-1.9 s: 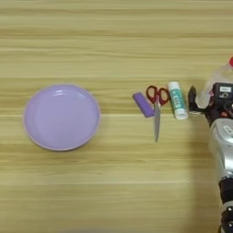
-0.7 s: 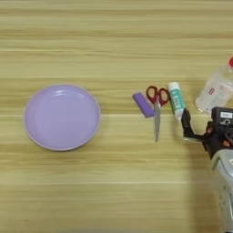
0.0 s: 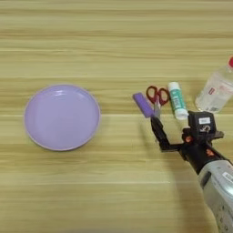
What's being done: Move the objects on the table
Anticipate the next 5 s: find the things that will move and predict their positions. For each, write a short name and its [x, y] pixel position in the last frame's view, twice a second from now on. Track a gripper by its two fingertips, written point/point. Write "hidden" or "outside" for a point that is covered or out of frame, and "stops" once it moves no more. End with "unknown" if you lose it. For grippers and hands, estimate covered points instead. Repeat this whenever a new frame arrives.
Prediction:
lavender round plate: [62, 117] [62, 117] [62, 117] [62, 117] [65, 118] [68, 118] [84, 108] [91, 106] stops
black robot gripper: [152, 115]/[193, 111] [122, 95]/[159, 86] [103, 97]/[138, 84] [84, 99]/[117, 81] [84, 99]/[112, 80] [84, 99]/[108, 79] [101, 91]/[125, 72] [102, 83]/[128, 65] [105, 77]/[133, 61] [116, 71]/[147, 58] [131, 79]/[165, 70]

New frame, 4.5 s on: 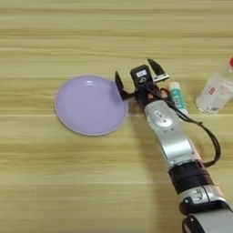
green and white glue stick: [178, 100] [178, 100] [178, 100] [178, 100] [178, 100] [178, 100] [178, 101] [179, 101] [179, 100] [178, 99] [177, 91]
red-handled scissors: [158, 108] [158, 108] [158, 108] [158, 108] [158, 108] [158, 108] [159, 109] [163, 111] stops
black robot gripper: [116, 71]/[147, 58] [131, 79]/[165, 70] [146, 86]/[183, 81] [162, 94]/[201, 93] [159, 95]/[199, 96] [161, 97]/[198, 96] [165, 98]/[194, 97] [171, 99]/[187, 98] [171, 100]/[187, 99] [171, 99]/[186, 98] [170, 92]/[185, 90]

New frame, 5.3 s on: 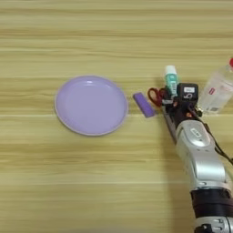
green and white glue stick: [173, 85] [151, 80] [113, 86] [103, 95] [101, 98] [103, 99] [105, 100] [106, 101] stops
black robot gripper: [166, 86]/[181, 84] [144, 82]/[159, 79] [107, 90]/[121, 86] [97, 99]/[110, 93] [97, 102]/[109, 97] [95, 102]/[113, 96] [93, 101]/[117, 92] [91, 99]/[121, 89] [97, 92]/[133, 83] [117, 79]/[156, 73] [132, 90]/[172, 86]

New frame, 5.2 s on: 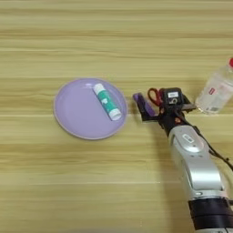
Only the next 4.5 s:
black robot gripper: [138, 95]/[179, 91] [138, 100]/[177, 96] [134, 103]/[173, 98] [132, 106]/[171, 101] [131, 108]/[169, 103] [130, 109]/[168, 104] [131, 108]/[167, 103] [136, 107]/[163, 103] [138, 107]/[156, 103] [138, 108]/[151, 104]

